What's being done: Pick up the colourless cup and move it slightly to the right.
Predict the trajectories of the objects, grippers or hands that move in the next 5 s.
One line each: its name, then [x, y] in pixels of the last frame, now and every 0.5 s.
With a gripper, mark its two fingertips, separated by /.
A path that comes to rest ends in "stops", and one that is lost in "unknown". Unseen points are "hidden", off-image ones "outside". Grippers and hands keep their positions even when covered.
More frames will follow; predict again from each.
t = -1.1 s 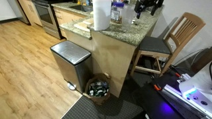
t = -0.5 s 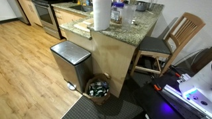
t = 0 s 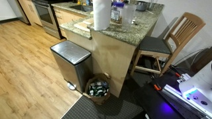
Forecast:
black robot gripper: outside outside outside [131, 6]/[142, 11] [131, 8]/[140, 13] [133, 10]/[139, 13] [136, 11]/[139, 13] outside outside outside outside

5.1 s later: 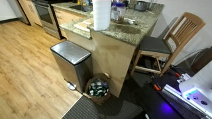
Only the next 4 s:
clear plastic cup: hidden [156, 3] [155, 2] [152, 1] [151, 4] [150, 7] [149, 11] [149, 13] [149, 13]
black robot gripper: outside outside outside outside outside [153, 5]/[154, 6] [152, 8]/[153, 9] [151, 9]/[152, 10] [151, 8]/[152, 11]

